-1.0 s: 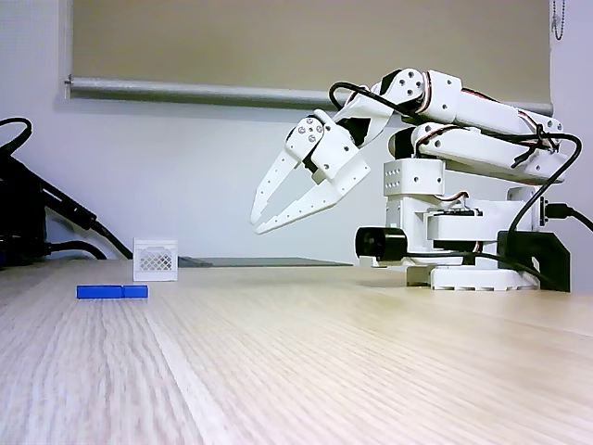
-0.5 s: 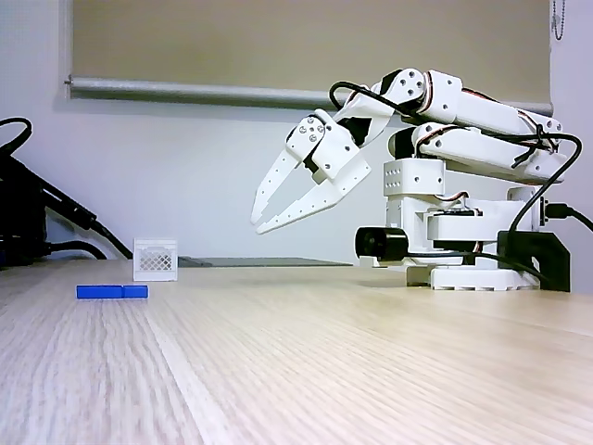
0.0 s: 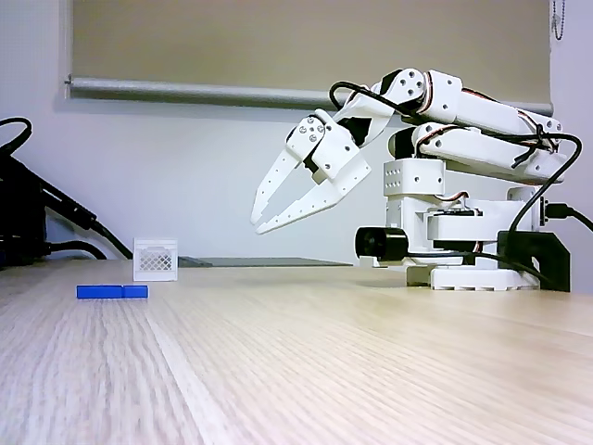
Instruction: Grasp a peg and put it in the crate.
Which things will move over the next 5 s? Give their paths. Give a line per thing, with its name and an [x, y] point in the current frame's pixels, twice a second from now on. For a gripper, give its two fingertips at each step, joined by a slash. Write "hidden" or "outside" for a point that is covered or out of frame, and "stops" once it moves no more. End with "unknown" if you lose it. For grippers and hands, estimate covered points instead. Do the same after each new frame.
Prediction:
blue rectangular peg: [112, 292] [112, 292] [112, 292] [112, 292] [112, 292] [107, 274] [95, 228] [155, 179] [170, 210] [155, 223] [154, 235]
gripper: [254, 225]/[254, 225] [266, 240]/[266, 240] [190, 240]/[189, 240] [132, 272]/[129, 270] [118, 290]/[114, 289] [118, 288]/[118, 288] [101, 233]/[99, 231] [158, 184]/[156, 181] [171, 217]/[168, 215] [158, 231]/[154, 229] [154, 231]/[150, 229]

